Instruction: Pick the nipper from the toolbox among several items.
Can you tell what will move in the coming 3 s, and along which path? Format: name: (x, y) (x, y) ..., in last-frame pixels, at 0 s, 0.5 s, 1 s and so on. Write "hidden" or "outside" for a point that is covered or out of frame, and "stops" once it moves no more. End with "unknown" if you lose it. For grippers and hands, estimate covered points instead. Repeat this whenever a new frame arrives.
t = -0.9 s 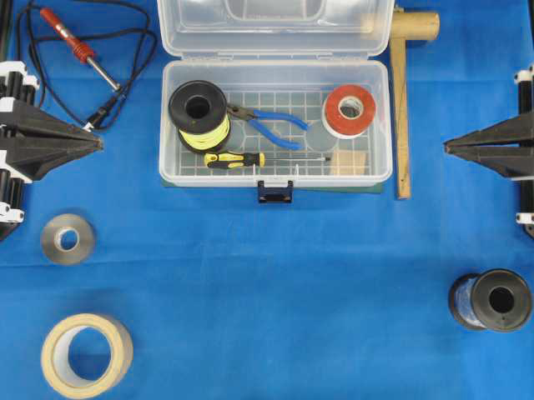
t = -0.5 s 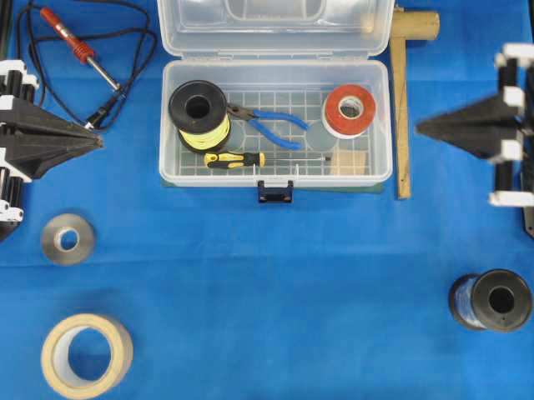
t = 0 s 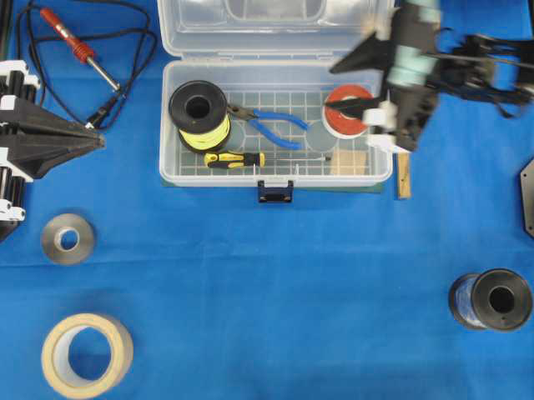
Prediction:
blue-handled nipper pliers: (268, 124) (268, 124) (267, 123) (264, 115) (262, 90) (260, 238) (267, 263)
robot's right gripper: (342, 87) (291, 98) (283, 109) (281, 104) (296, 82) (293, 222) (289, 254)

